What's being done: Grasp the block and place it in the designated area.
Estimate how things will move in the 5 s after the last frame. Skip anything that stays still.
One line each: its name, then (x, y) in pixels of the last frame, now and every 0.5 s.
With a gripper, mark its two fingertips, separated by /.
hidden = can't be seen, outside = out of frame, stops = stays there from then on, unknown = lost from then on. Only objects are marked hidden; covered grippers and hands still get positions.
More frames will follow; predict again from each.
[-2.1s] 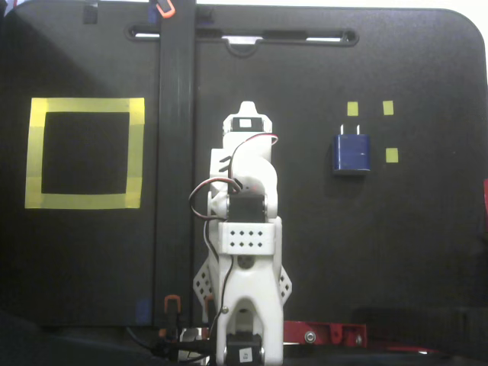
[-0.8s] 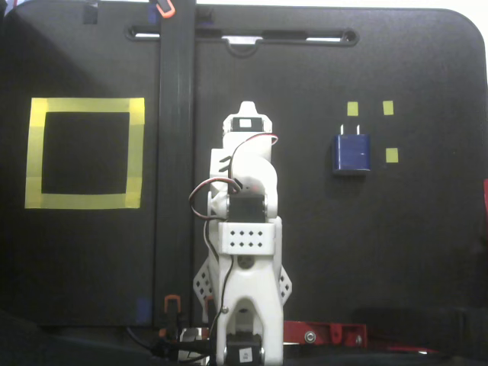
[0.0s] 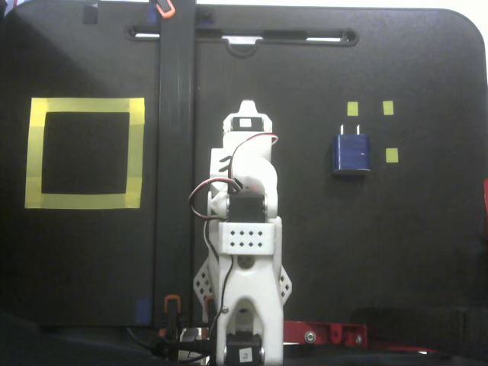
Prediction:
gripper: (248, 98)/(248, 98) (250, 51)/(250, 51) (252, 32)/(252, 32) (317, 47)/(317, 47) (396, 90)/(396, 90) (410, 105)/(410, 105) (428, 79)/(428, 79) (407, 99)/(407, 99) (387, 120)/(387, 120) (373, 131)/(373, 131) (383, 126)/(383, 126)

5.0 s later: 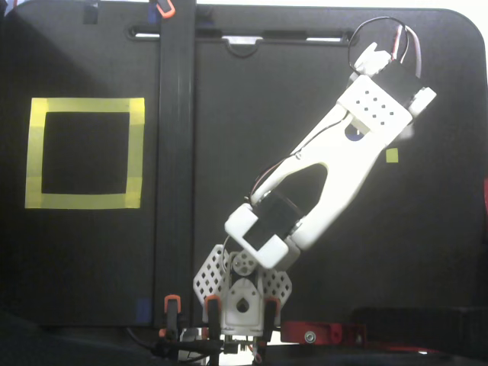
blue plug charger: (352, 153) (352, 153) (352, 153) (352, 153) (352, 153) hidden (352, 153) (352, 153) (352, 153) (353, 153) (360, 148)
gripper: (383, 126)/(383, 126) (378, 133)/(378, 133) (379, 132)/(379, 132) (383, 129)/(339, 128) (381, 131)/(331, 131) (381, 141)/(333, 141) (379, 145)/(332, 145) (375, 151)/(330, 151) (375, 154)/(341, 154) (374, 155)/(340, 155) (377, 151)/(342, 151)

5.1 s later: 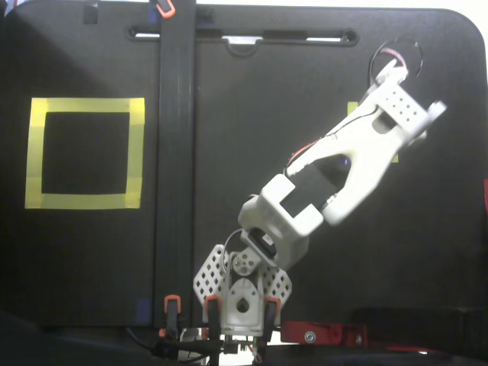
blue plug charger: (361, 146) hidden hidden hidden hidden hidden (133, 94) (96, 118) (83, 134) (80, 146) (84, 148)
gripper: (379, 149)/(344, 149) (390, 132)/(352, 131) (393, 128)/(354, 127) (371, 110)/(332, 108) (301, 71)/(263, 68) (212, 68)/(174, 65) (155, 89)/(116, 87) (112, 119)/(73, 119) (105, 127)/(66, 128) (101, 144)/(65, 145) (104, 148)/(70, 149)

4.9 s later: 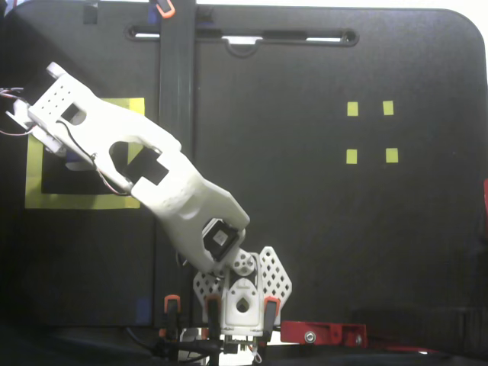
gripper: (104, 148)/(70, 149) (107, 147)/(70, 148) (108, 147)/(51, 150) (104, 136)/(43, 139) (102, 131)/(36, 133) (101, 130)/(44, 132) (101, 129)/(99, 129) (91, 119)/(91, 119) (96, 122)/(96, 122) (127, 92)/(127, 92) (220, 60)/(220, 60)

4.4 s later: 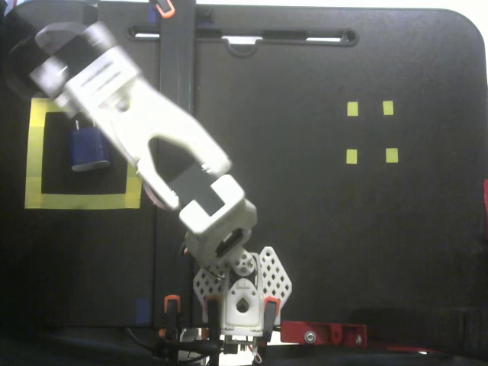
gripper: (113, 105)/(113, 105) (202, 64)/(202, 64) (246, 60)/(246, 60) (269, 20)/(269, 20) (273, 14)/(273, 14) (265, 35)/(265, 35) (261, 59)/(261, 59) (256, 79)/(256, 79) (247, 101)/(247, 101) (251, 101)/(251, 101) (252, 101)/(252, 101)

